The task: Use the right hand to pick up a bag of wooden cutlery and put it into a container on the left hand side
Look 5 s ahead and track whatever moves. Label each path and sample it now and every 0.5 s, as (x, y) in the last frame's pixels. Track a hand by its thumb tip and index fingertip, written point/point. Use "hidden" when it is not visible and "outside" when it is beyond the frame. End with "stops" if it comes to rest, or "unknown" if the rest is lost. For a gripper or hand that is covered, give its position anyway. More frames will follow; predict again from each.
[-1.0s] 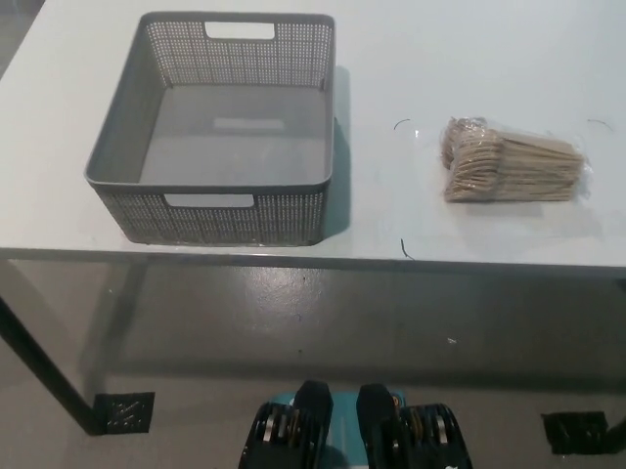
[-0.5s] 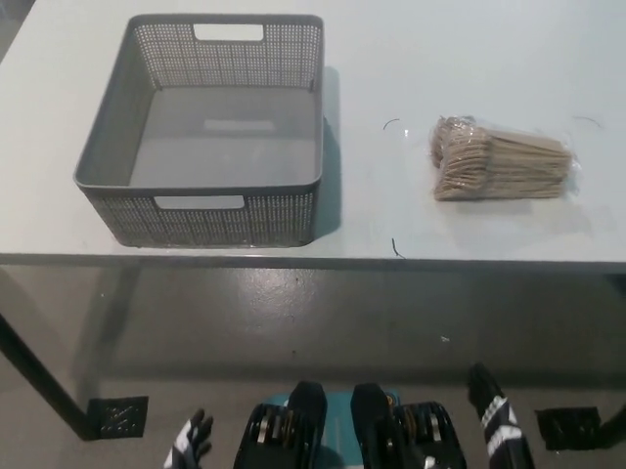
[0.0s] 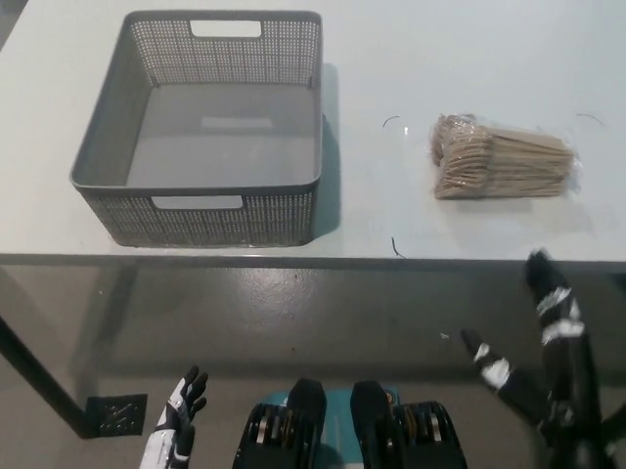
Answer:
bag of wooden cutlery: (502, 159) (502, 159) (502, 159) (502, 159) (502, 159) (502, 159) (498, 170) (488, 168) (479, 149) (451, 110) (371, 35)
left robot hand: (189, 427)/(195, 366) (185, 422)/(189, 364) (188, 434)/(192, 380) (192, 435)/(196, 383) (196, 429)/(200, 376) (197, 426)/(202, 373) (198, 427)/(202, 374) (204, 412)/(209, 361) (207, 411)/(211, 359) (213, 411)/(216, 359) (225, 418)/(226, 365)
right robot hand: (465, 331)/(538, 252) (526, 167)/(578, 69) (490, 81)/(513, 9) (497, 84)/(506, 28) (503, 116)/(507, 69) (507, 152)/(505, 112) (505, 195)/(510, 145) (500, 191)/(502, 143) (498, 176)/(493, 119) (469, 107)/(467, 65) (404, 23)/(401, 11)

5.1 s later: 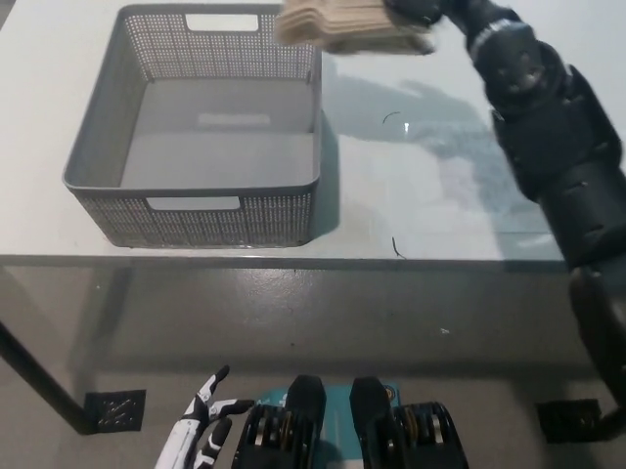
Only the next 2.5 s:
bag of wooden cutlery: (352, 18) (279, 139) (272, 149) stops
left robot hand: (228, 419)/(228, 366) (239, 429)/(239, 377) (247, 435)/(250, 382) (250, 437)/(253, 386) (241, 427)/(248, 377) (202, 371)/(218, 322)
right robot hand: (389, 6)/(386, 0) (325, 0)/(318, 0) (240, 47)/(279, 0) (356, 8)/(425, 0) (451, 172)/(499, 55) (451, 405)/(496, 312)

